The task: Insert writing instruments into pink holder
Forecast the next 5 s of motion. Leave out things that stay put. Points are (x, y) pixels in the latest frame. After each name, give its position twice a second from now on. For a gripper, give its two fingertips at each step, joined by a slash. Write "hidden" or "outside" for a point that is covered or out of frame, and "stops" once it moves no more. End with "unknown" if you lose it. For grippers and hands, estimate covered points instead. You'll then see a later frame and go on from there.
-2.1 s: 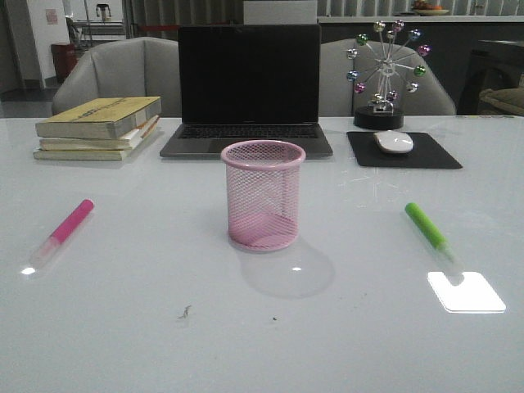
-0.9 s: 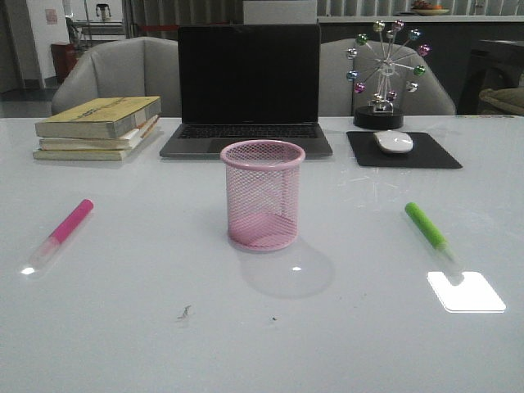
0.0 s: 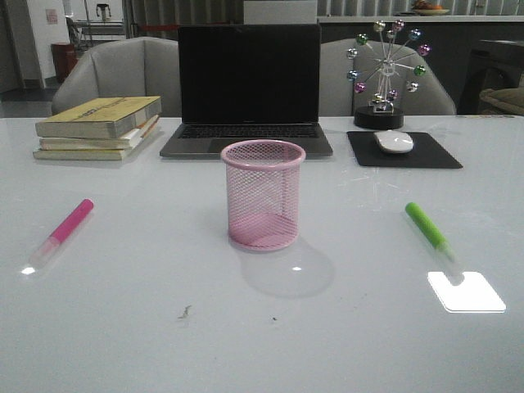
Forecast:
green highlighter pen: (433, 237) (433, 237) (433, 237) (433, 237) (433, 237) (433, 237) (433, 237) (434, 236) (429, 233) (407, 138) (301, 20)
robot's right gripper: outside outside outside outside outside (450, 152)/(489, 154) (414, 210)/(449, 210) (406, 232)/(439, 231) (409, 232)/(430, 232) (388, 135)/(409, 138) outside

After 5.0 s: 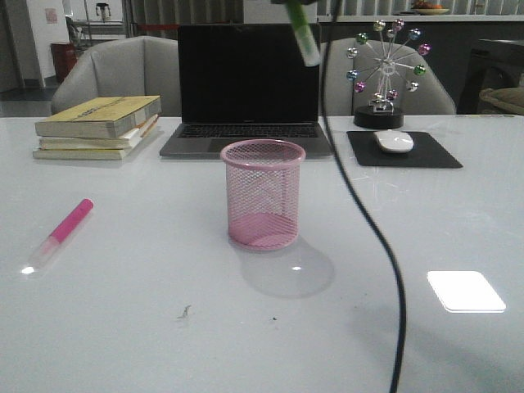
green highlighter pen: (296, 15) (277, 70) (260, 123) (258, 171) (257, 180) stops
robot's left gripper: outside outside outside outside outside outside outside outside outside/(20, 26) (44, 116)/(74, 114) (52, 180)/(81, 179)
robot's right gripper: outside (227, 81)/(248, 79) (248, 111)/(269, 107) (240, 112)/(277, 106) (328, 29)/(373, 28) outside outside outside outside outside outside

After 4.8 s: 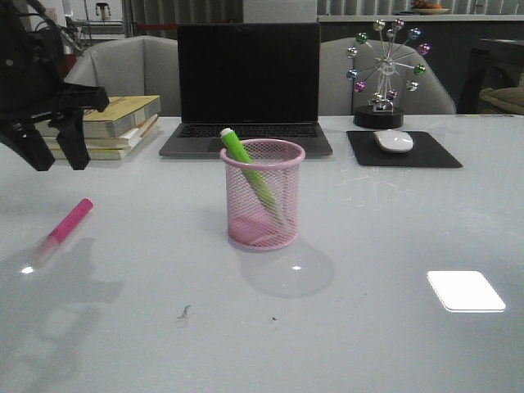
pink highlighter pen: (61, 233) (61, 233) (60, 233) (57, 233) (100, 164) (171, 100) (235, 80) (271, 92) (265, 159) (261, 177) (261, 178)
robot's left gripper: (51, 166)/(80, 164) (53, 196)/(82, 195) (56, 221)/(85, 220) (63, 224)/(79, 223) (110, 180)/(125, 180) (210, 21)/(225, 22) (261, 27)/(278, 24) (272, 81)/(289, 77) (269, 78)/(304, 71) outside outside

